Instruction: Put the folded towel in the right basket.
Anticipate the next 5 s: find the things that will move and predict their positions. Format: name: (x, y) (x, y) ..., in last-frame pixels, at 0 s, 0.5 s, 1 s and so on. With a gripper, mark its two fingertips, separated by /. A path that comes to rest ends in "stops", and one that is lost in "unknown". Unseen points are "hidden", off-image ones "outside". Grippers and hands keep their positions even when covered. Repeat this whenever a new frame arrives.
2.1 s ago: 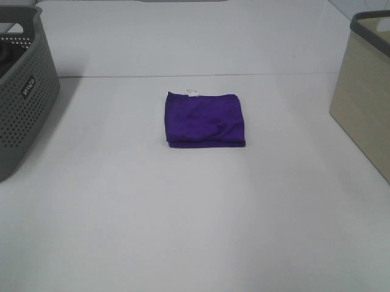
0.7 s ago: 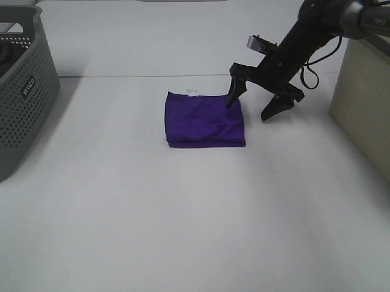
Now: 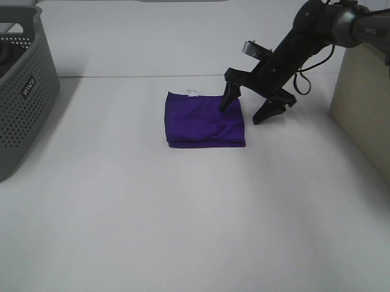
folded purple towel: (205, 120) (172, 121) (221, 66) (275, 6) (386, 29) hidden hidden hidden hidden hidden hidden
black robot gripper: (221, 111)/(255, 123) (189, 115)/(195, 121) outside outside outside outside outside outside outside outside outside

